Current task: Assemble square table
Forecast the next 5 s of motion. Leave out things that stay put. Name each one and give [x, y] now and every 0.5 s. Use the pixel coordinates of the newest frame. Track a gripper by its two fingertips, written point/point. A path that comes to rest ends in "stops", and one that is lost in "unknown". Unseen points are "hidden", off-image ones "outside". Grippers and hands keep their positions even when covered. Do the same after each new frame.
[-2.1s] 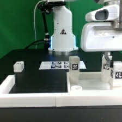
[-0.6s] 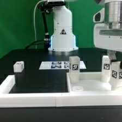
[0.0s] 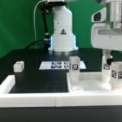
gripper: [111, 65]/outside [110, 66]/outside [109, 67]/outside [109, 68]/outside [114, 67]/outside [113, 67]/outside [115, 67]/outside [111, 66]/outside [108, 67]/outside [108, 68]/outside [106, 68]/outside

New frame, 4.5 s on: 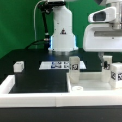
gripper: [108, 68]/outside [106, 68]/outside [112, 68]/outside [112, 68]/outside [112, 68]/outside [114, 68]/[121, 70] [112, 68]/outside [111, 68]/outside [110, 69]/outside [109, 70]/outside [112, 70]/outside

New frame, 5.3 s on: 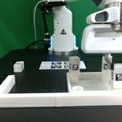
gripper: [114, 70]/outside [112, 69]/outside [114, 69]/outside [114, 69]/[120, 71] [112, 68]/outside [110, 69]/outside [109, 69]/outside [109, 70]/outside [114, 70]/outside [112, 70]/outside [113, 69]/[121, 71]

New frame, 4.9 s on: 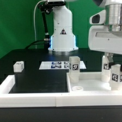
gripper: [114, 69]/outside [113, 69]/[121, 72] [110, 68]/outside [109, 68]/outside [109, 69]/outside [109, 70]/outside [115, 70]/outside [113, 70]/outside [112, 69]/outside [112, 69]/[119, 72] [111, 69]/[120, 73]

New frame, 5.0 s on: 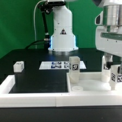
white table leg with tags: [117, 79] [117, 79] [117, 79] [117, 79] [117, 79] [116, 79] [113, 79] [112, 79] stops
white square tabletop: [96, 85] [96, 85] [96, 85] [96, 85] [96, 85] [95, 85] [93, 84] stops
gripper: [111, 69]/[120, 73] [109, 68]/outside [108, 69]/outside [107, 70]/outside [111, 70]/outside [112, 70]/outside [107, 69]/[118, 71] [99, 66]/outside [86, 51]/[109, 53] [80, 52]/[103, 54] [56, 52]/[78, 53]

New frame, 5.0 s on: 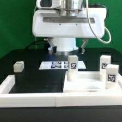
gripper: [56, 52]/[78, 53] [47, 53]/[69, 53] [17, 54]/[37, 55] [6, 53]/[26, 54] [4, 58]/[22, 59] [5, 58]/[22, 59] [8, 59]/[25, 59] [9, 60]/[25, 60] [11, 62]/[27, 61] [11, 64]/[26, 65] [10, 64]/[26, 64]

